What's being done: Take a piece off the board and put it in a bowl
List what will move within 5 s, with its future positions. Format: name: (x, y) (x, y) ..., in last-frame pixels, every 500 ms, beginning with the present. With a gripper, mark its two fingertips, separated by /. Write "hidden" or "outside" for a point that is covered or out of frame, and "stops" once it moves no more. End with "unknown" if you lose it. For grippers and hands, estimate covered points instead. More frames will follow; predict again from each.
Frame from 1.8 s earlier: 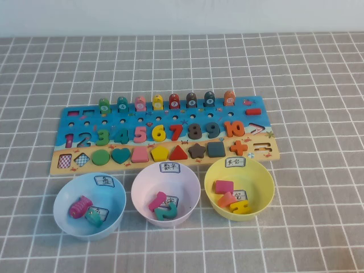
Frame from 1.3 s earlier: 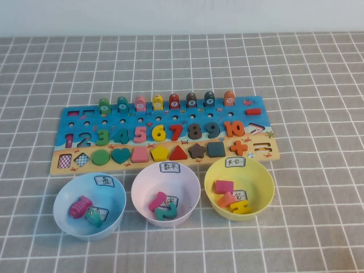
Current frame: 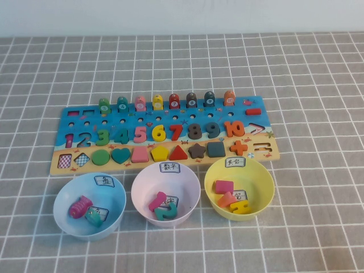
robot's right gripper: outside outside outside outside (341, 150)/(341, 150) (286, 116)/(286, 116) (247, 103)/(262, 103) (248, 108)/(266, 108) (244, 114)/(262, 113) (243, 109)/(263, 108) (242, 111)/(261, 109)

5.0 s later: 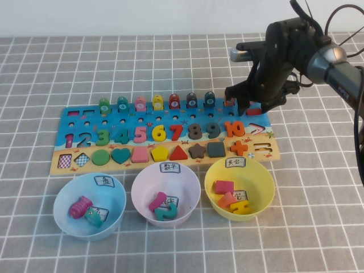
small red bar piece: (253, 111) (253, 111) (253, 111) (254, 112) (253, 109) (252, 94) (251, 75) hidden hidden hidden hidden
robot's right gripper: (242, 111)/(261, 109) (244, 111)/(260, 109) (248, 110)/(261, 109) (248, 110)/(261, 109) (248, 110)/(261, 108) (248, 99)/(262, 98) (242, 72)/(256, 71) (259, 85)/(275, 83) (268, 152)/(284, 150) (244, 175)/(260, 171) (239, 191)/(254, 188)

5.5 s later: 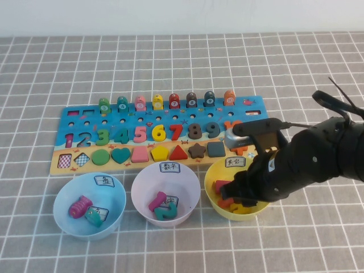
robot's right gripper: (237, 197)/(252, 193) (235, 200)/(256, 195) (236, 194)/(251, 191) (243, 187)/(253, 185) (287, 201)/(287, 201) (331, 244)/(331, 244) outside outside outside outside outside

